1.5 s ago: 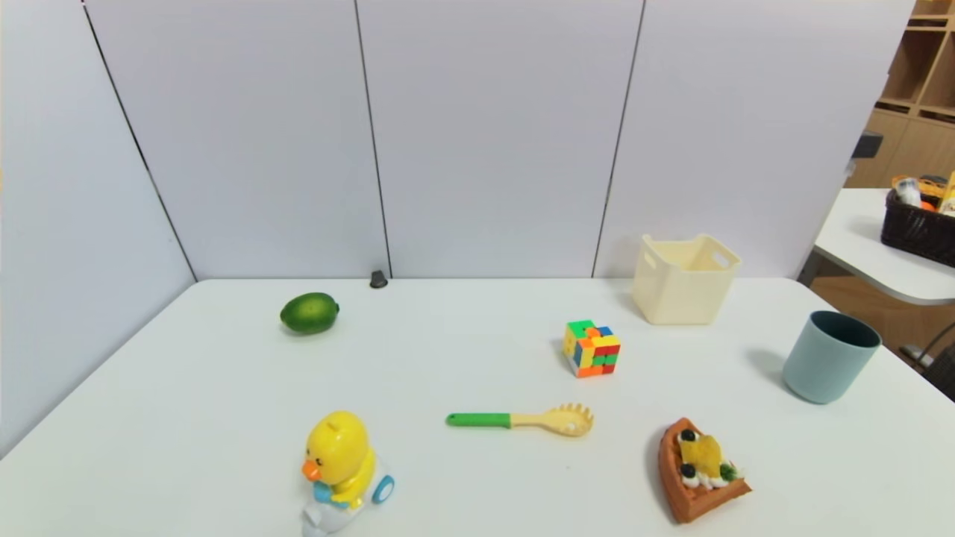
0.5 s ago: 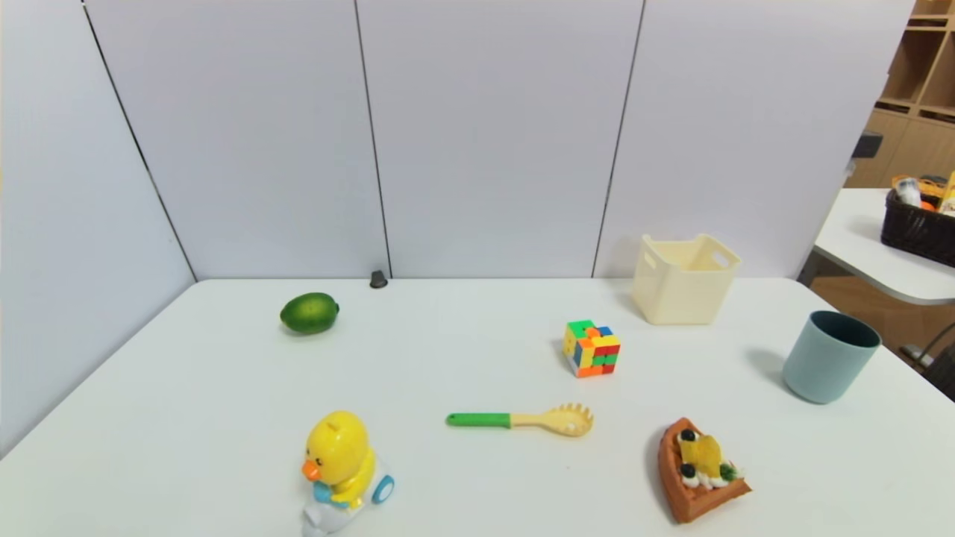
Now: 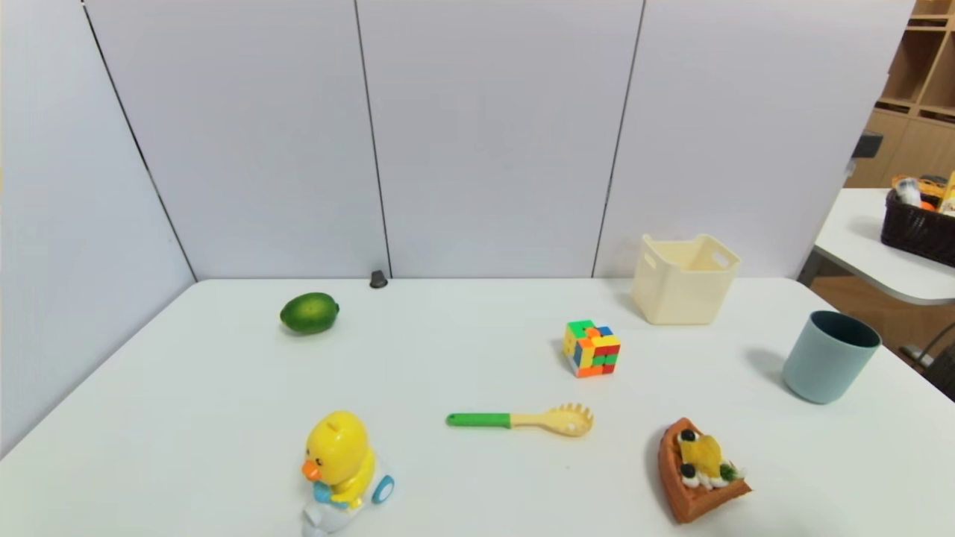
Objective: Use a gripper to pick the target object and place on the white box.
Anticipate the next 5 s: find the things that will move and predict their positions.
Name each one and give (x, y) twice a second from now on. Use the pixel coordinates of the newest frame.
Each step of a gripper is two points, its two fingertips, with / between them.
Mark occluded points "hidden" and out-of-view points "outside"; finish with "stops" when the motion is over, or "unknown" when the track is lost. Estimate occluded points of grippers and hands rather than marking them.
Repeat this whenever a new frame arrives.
robot's right gripper: (954, 392)/outside (721, 242)/(803, 219) (558, 307)/(599, 263) (515, 385)/(537, 329) (505, 427)/(517, 362) (511, 436)/(512, 366) (521, 449)/(521, 378) (520, 457)/(519, 384) (512, 463)/(512, 389) stops

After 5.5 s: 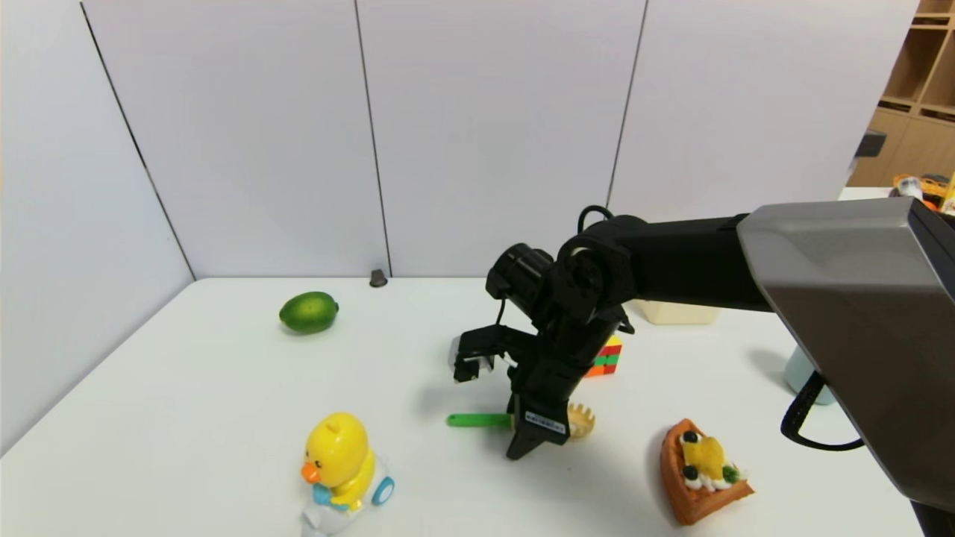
yellow pasta spoon with green handle: (524, 421) (526, 432) (540, 418) (590, 328) (639, 239) (677, 173) (668, 205) (661, 227) (667, 245) (682, 264) (684, 279)
robot's right gripper: (509, 449)/(508, 408) (509, 431)/(509, 425) (523, 415)/(523, 410) (582, 310)/(583, 305) (638, 193)/(640, 189) (660, 161)/(663, 157) (650, 193)/(653, 190) (645, 219)/(648, 216) (643, 226)/(645, 224) (635, 236)/(653, 216) (638, 220)/(666, 189)

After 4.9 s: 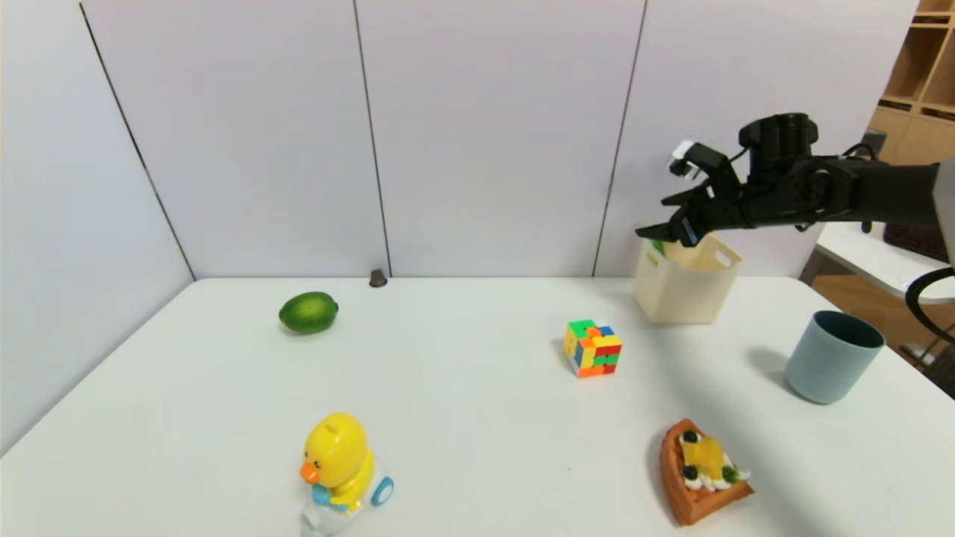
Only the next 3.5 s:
robot's right gripper: (636, 227)/(661, 198) (662, 198)/(697, 161) (752, 213)/(801, 161) (897, 376)/outside (934, 501)/outside outside outside outside

